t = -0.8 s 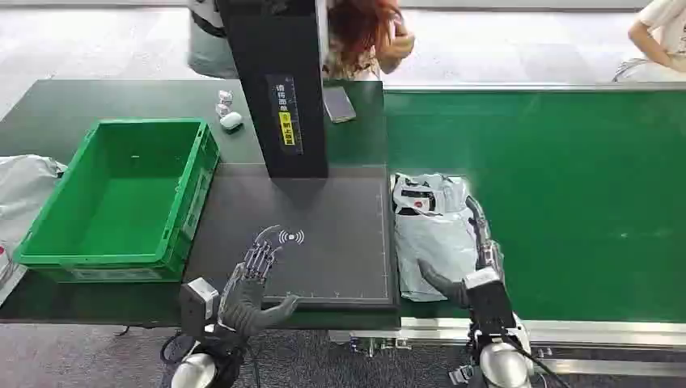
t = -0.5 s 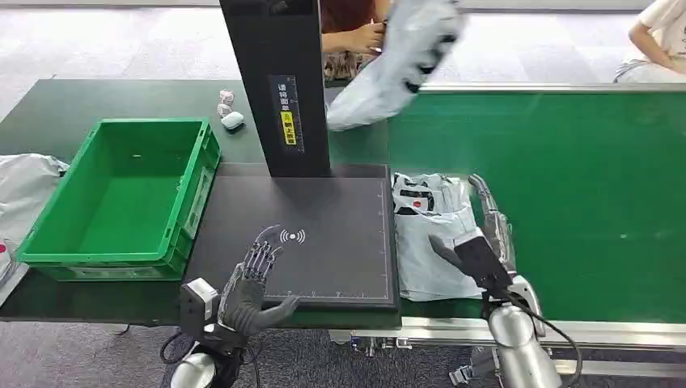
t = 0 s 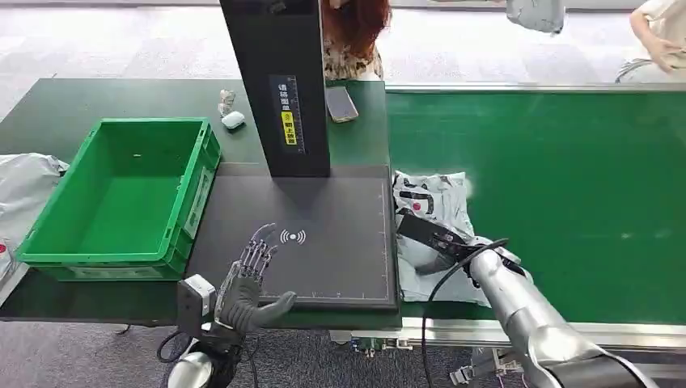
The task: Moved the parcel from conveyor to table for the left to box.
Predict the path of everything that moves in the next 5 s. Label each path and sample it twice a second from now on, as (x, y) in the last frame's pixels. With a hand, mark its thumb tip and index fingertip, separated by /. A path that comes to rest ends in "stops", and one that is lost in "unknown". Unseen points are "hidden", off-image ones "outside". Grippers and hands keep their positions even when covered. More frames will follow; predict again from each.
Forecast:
grey SF mailer parcel: (438, 237) (441, 239) (455, 219) (469, 199) (382, 198) (310, 229) (293, 255) (298, 251) (301, 250) (301, 250) (312, 240)
grey plastic mailer parcel: (535, 3) (546, 17) hidden hidden hidden hidden hidden hidden hidden hidden (684, 195)
left robot hand: (294, 295)/(274, 225) (290, 290)/(269, 223) (287, 292)/(264, 225) (283, 293)/(259, 226) (266, 275)/(226, 215) (251, 263)/(200, 207) (246, 263)/(194, 208) (258, 266)/(208, 204) (274, 272)/(229, 204) (313, 264)/(333, 222) (330, 265)/(363, 228)
right robot hand: (402, 248)/(437, 219) (412, 248)/(423, 221) (434, 227)/(451, 200) (456, 207)/(479, 179) (379, 216)/(375, 180) (310, 249)/(290, 214) (298, 263)/(281, 209) (328, 230)/(350, 152) (364, 210)/(415, 128) (400, 245)/(450, 171) (420, 240)/(478, 168)
human hand on the right: (511, 2)/(525, 3) (522, 4)/(527, 11) (461, 15)/(461, 24) (401, 26)/(396, 38) (387, 12)/(381, 14) (372, 4)/(367, 0) (362, 5)/(358, 0) (358, 13)/(353, 6) (361, 21)/(355, 12) outside outside
second person's hand: (679, 47)/(684, 59) (587, 4)/(580, 14) outside outside outside outside outside outside outside outside outside

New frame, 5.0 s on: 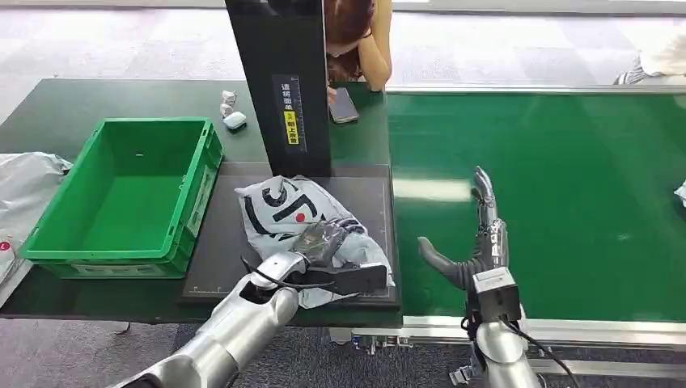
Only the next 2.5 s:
grey SF mailer parcel: (312, 240) (288, 232) (252, 190) (155, 114) (75, 159) (81, 193)
grey plastic mailer parcel: (684, 195) (683, 199) (682, 203) (681, 206) (680, 209) (677, 212)
left robot hand: (330, 265)/(363, 228) (309, 257)/(333, 218) (269, 229)/(296, 179) (187, 124)/(193, 69) (110, 137)/(116, 105) (108, 151)/(105, 111)
right robot hand: (420, 240)/(478, 168) (435, 247)/(497, 177) (441, 244)/(504, 178) (443, 248)/(507, 181) (438, 240)/(501, 173) (434, 242)/(494, 174)

